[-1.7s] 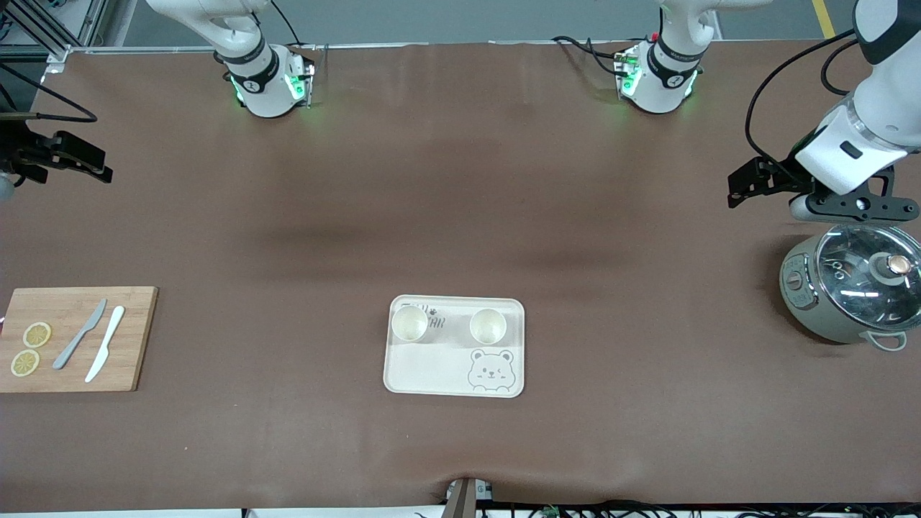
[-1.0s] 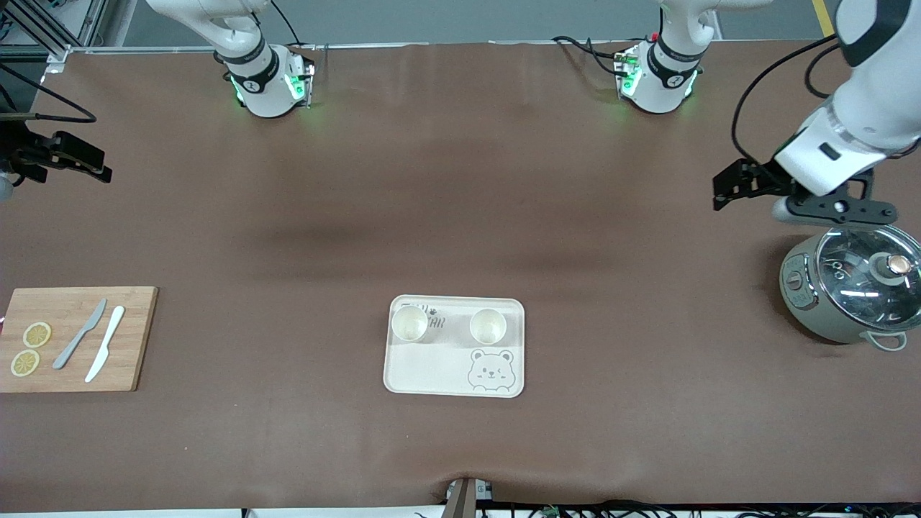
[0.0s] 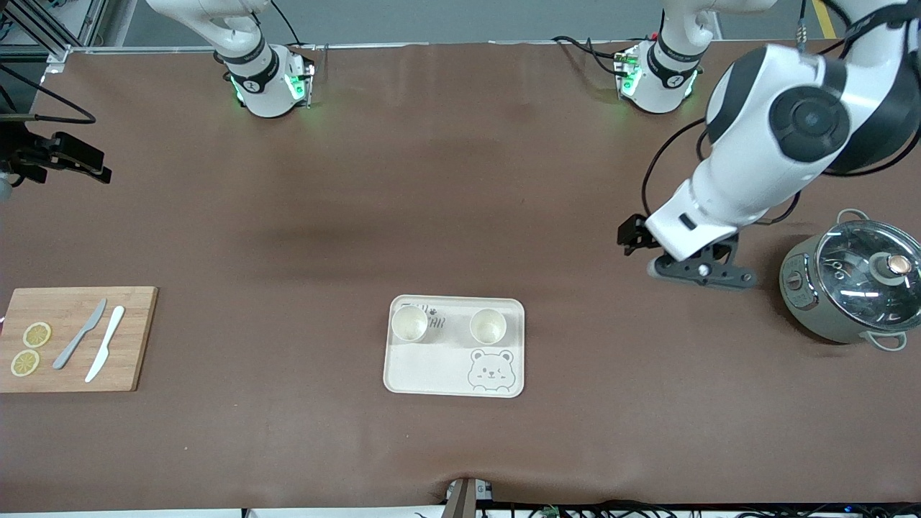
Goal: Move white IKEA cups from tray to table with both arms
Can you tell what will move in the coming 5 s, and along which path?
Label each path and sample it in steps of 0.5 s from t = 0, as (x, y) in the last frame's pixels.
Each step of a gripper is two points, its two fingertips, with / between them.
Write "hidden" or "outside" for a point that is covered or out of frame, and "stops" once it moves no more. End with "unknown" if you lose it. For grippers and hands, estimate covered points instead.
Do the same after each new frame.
robot's left gripper: (628, 250)/(682, 258) (572, 278)/(622, 286) (534, 301)/(580, 305) (505, 318)/(549, 321) (497, 329)/(539, 333) (489, 335)/(529, 338) (484, 335)/(524, 339) (481, 334)/(517, 337) (493, 336)/(500, 336) (496, 336)/(497, 336) (499, 343)/(501, 343)
robot's right gripper: (49, 178)/(108, 178) (48, 178)/(108, 178) (48, 178)/(108, 179) (49, 179)/(108, 179) (50, 179)/(109, 179) (62, 191)/(119, 191) (74, 207)/(129, 208) (92, 226)/(144, 227) (88, 236)/(139, 238) (114, 248)/(162, 250) (152, 253)/(194, 261)

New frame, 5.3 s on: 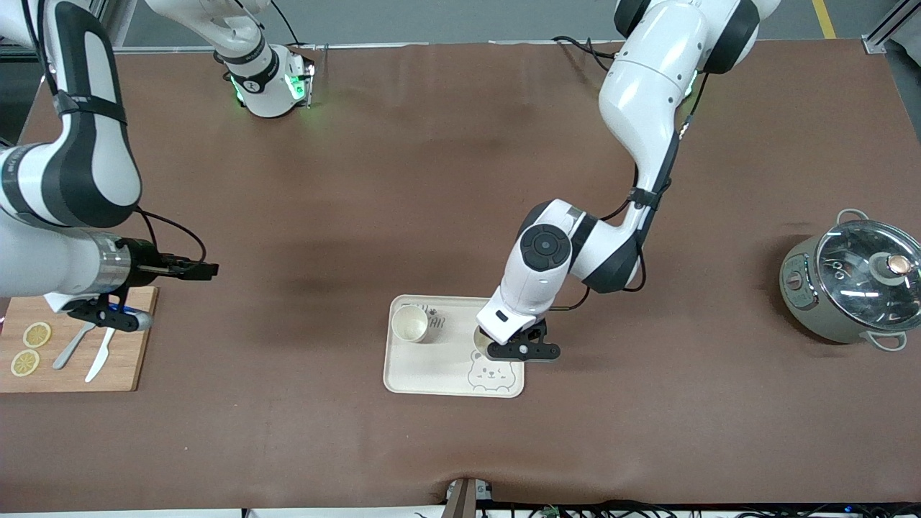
white cup: (491, 334) (497, 328) (542, 300) (605, 271) (647, 256) (670, 236) (679, 231) (678, 232) (675, 237) stops
white cup: (410, 324) (410, 324) (410, 324) (410, 324) (410, 324) (410, 324) (410, 324) (410, 324) (410, 324) (411, 325) (388, 325)
robot's left gripper: (504, 343)/(506, 343) (513, 334)/(514, 334) (560, 305)/(562, 305) (623, 278)/(625, 279) (663, 266)/(665, 266) (682, 242)/(684, 242) (692, 238)/(694, 239) (688, 241)/(690, 241) (686, 245)/(687, 245) (684, 246)/(686, 247) (680, 250)/(681, 250)
robot's right gripper: (174, 260)/(216, 269) (205, 267)/(245, 281) (257, 279)/(294, 298) (303, 286)/(334, 310) (333, 290)/(361, 317) (365, 288)/(390, 314) (376, 296)/(396, 319) (390, 300)/(404, 316) (400, 308)/(408, 318) (403, 314)/(404, 315) (383, 315)/(384, 316)

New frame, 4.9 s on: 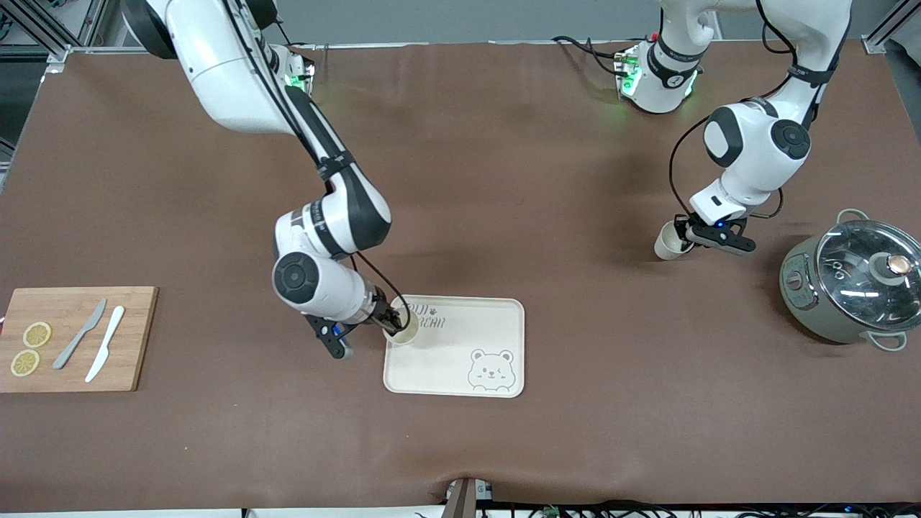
white cup: (401, 325) (353, 324) (297, 319) (270, 319) (244, 318) (219, 318) stops
robot's left gripper: (684, 249)/(685, 249) (673, 253)/(674, 253) (669, 253)/(679, 256) (660, 246)/(695, 259) (664, 247)/(700, 260) (668, 250)/(706, 264) (667, 248)/(705, 262) (677, 257)/(718, 270) (693, 266)/(739, 276) (688, 266)/(737, 272) (704, 245)/(758, 250)
robot's right gripper: (395, 314)/(396, 315) (344, 313)/(345, 314) (282, 311)/(283, 312) (240, 313)/(241, 313) (210, 311)/(211, 312) (201, 313)/(202, 314) (203, 312)/(204, 312) (191, 309)/(211, 313) (179, 310)/(217, 316) (152, 321)/(194, 325) (122, 333)/(169, 338)

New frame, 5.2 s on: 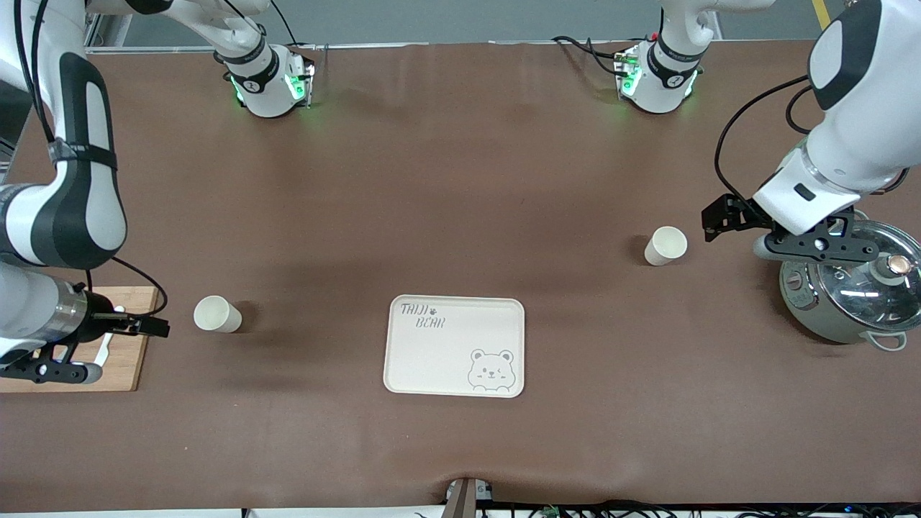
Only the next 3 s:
robot's left gripper: (708, 237)/(766, 243) (714, 217)/(772, 223) (716, 216)/(775, 218) (710, 215)/(769, 218) stops
robot's right gripper: (118, 326)/(166, 331) (119, 301)/(172, 301) (70, 276)/(131, 277) (46, 245)/(111, 241) (36, 215)/(104, 205) (18, 195)/(87, 182) (18, 189)/(84, 176)

